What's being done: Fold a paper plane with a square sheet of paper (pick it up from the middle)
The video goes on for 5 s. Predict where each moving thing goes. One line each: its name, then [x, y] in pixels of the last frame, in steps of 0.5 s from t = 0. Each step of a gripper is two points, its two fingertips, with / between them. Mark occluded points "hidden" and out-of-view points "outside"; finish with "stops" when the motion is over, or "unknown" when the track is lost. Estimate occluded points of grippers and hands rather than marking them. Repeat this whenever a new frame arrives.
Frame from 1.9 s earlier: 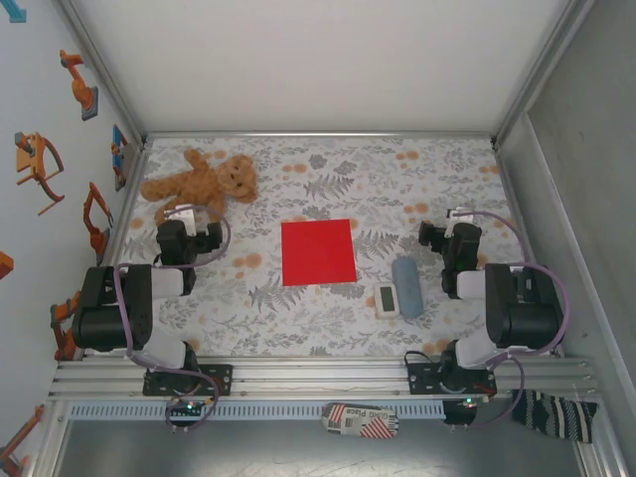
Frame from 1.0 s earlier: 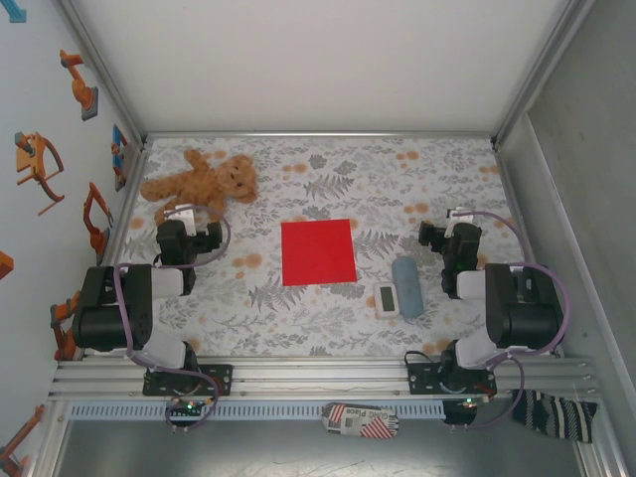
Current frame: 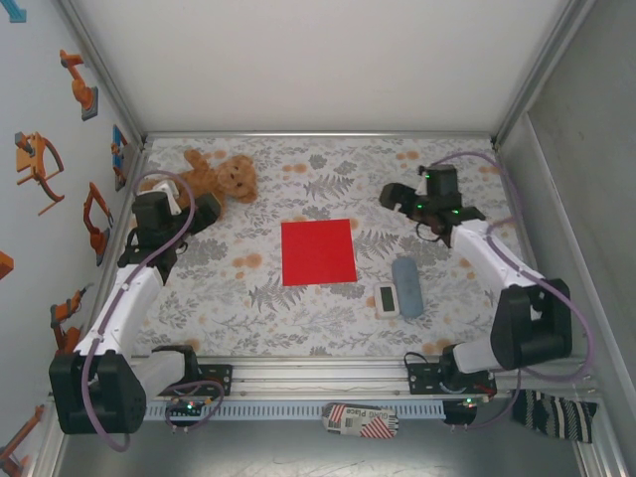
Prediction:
red sheet of paper: [318, 252] [318, 252] [318, 252] [314, 251] [307, 248] [307, 248] [307, 246] [302, 242] [298, 241] [295, 243] [293, 247]
robot's left gripper: [183, 216]/[212, 202] [200, 223]/[227, 209] [217, 231]/[242, 216] [260, 246]/[281, 233] [276, 241]/[294, 231] [278, 243]/[296, 232] [280, 243]/[300, 230] [280, 242]/[302, 228] [279, 242]/[301, 230] [276, 244]/[296, 234] [276, 244]/[289, 239]
robot's right gripper: [385, 195]/[412, 205] [318, 233]/[345, 235] [317, 246]/[344, 247] [310, 238]/[334, 246] [317, 229]/[333, 235] [320, 238]/[335, 244] [320, 238]/[335, 243] [312, 235]/[322, 240] [307, 234]/[314, 238] [303, 233]/[309, 237] [301, 233]/[307, 237]

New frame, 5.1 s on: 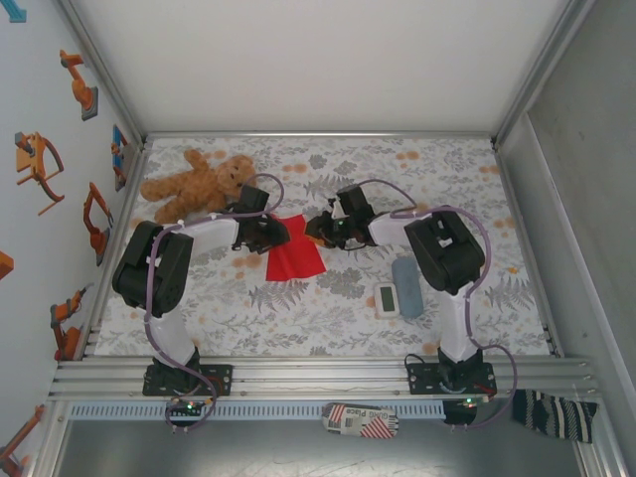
red sheet of paper: [292, 247] [289, 225] [293, 206] [296, 192] [301, 190] [298, 195] [300, 198] [311, 201] [331, 206] [316, 229] [317, 231]
robot's left gripper: [276, 244]/[287, 240] [281, 217]/[286, 216] [287, 186]/[291, 183] [293, 184]/[295, 180] [293, 184]/[295, 180] [287, 191]/[290, 187] [285, 195]/[290, 188] [269, 213]/[285, 196] [261, 223]/[279, 205] [275, 240]/[298, 224] [291, 236]/[309, 226]
robot's right gripper: [304, 233]/[310, 237] [330, 201]/[337, 207] [322, 185]/[330, 196] [307, 186]/[315, 197] [305, 181]/[309, 191] [310, 181]/[312, 186] [316, 191]/[316, 191] [337, 185]/[337, 185] [319, 190]/[319, 190] [317, 218]/[317, 218] [323, 225]/[323, 225]

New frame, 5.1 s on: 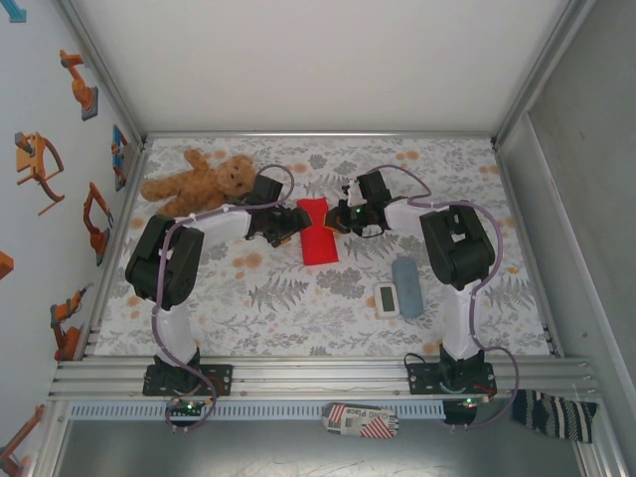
robot's right gripper: [323, 224]/[323, 224] [322, 225]/[322, 225] [331, 220]/[335, 223] [341, 214]/[350, 220] [341, 217]/[351, 222] [342, 217]/[351, 222] [342, 217]/[351, 223] [342, 221]/[347, 224] [336, 226]/[339, 228] [336, 226]/[338, 227] [329, 228]/[330, 229]

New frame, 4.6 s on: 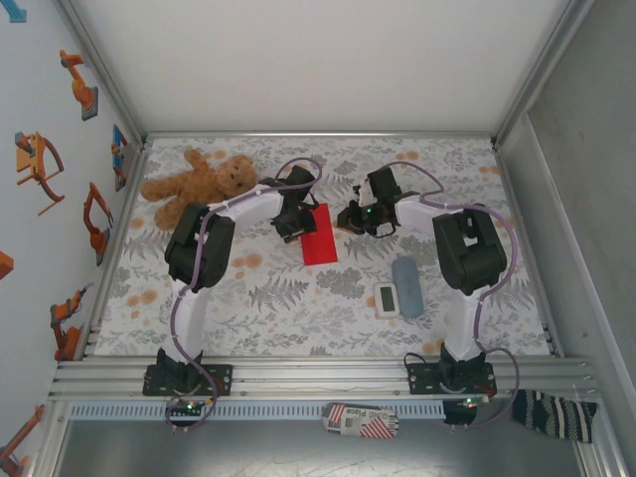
robot's left gripper: [297, 241]/[311, 237] [297, 241]/[311, 237] [297, 241]/[311, 237] [284, 235]/[303, 230] [318, 222]/[325, 219] [316, 237]/[322, 235] [296, 243]/[301, 240] [306, 233]/[312, 230] [311, 232]/[316, 229] [288, 220]/[293, 217] [314, 224]/[318, 221]
robot's right gripper: [336, 226]/[338, 226] [327, 228]/[328, 228] [325, 233]/[326, 233] stops

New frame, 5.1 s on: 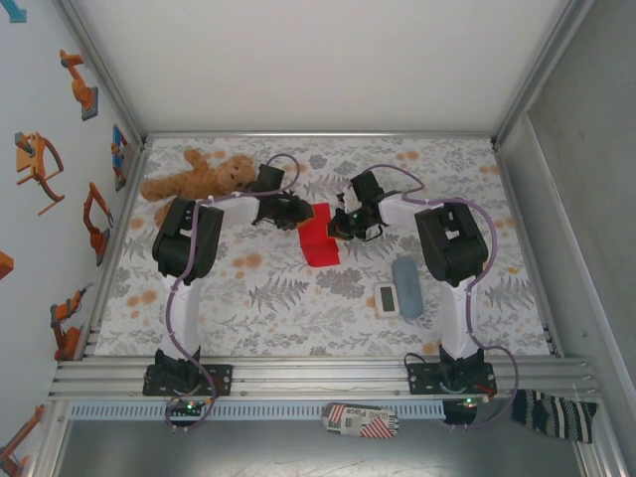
robot's left gripper: [309, 221]/[314, 218] [289, 208]/[294, 205] [307, 211]/[312, 209] [298, 207]/[304, 204] [307, 211]/[313, 208] [314, 241]/[319, 239] [313, 246]/[317, 244] [311, 244]/[316, 242] [295, 254]/[299, 252] [317, 246]/[321, 244] [305, 264]/[308, 263]

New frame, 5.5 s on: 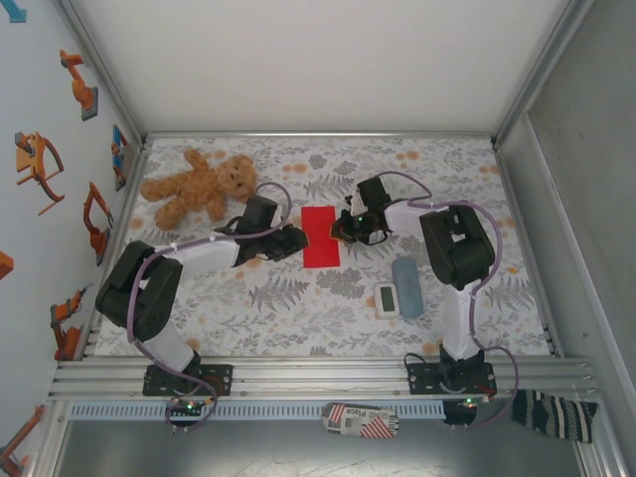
robot's left gripper: [304, 246]/[309, 244] [286, 237]/[298, 232] [310, 234]/[321, 228] [312, 240]/[323, 233] [311, 241]/[321, 233] [310, 241]/[320, 233] [310, 241]/[320, 233] [310, 241]/[320, 233] [311, 241]/[321, 233] [314, 227]/[323, 221] [312, 233]/[320, 227]
robot's right gripper: [331, 236]/[331, 236] [340, 220]/[352, 226] [347, 244]/[359, 252] [347, 244]/[356, 252] [344, 253]/[352, 259] [338, 255]/[345, 261] [334, 257]/[340, 262] [335, 252]/[338, 255] [339, 257]/[339, 257] [342, 259]/[342, 259] [333, 253]/[333, 253]

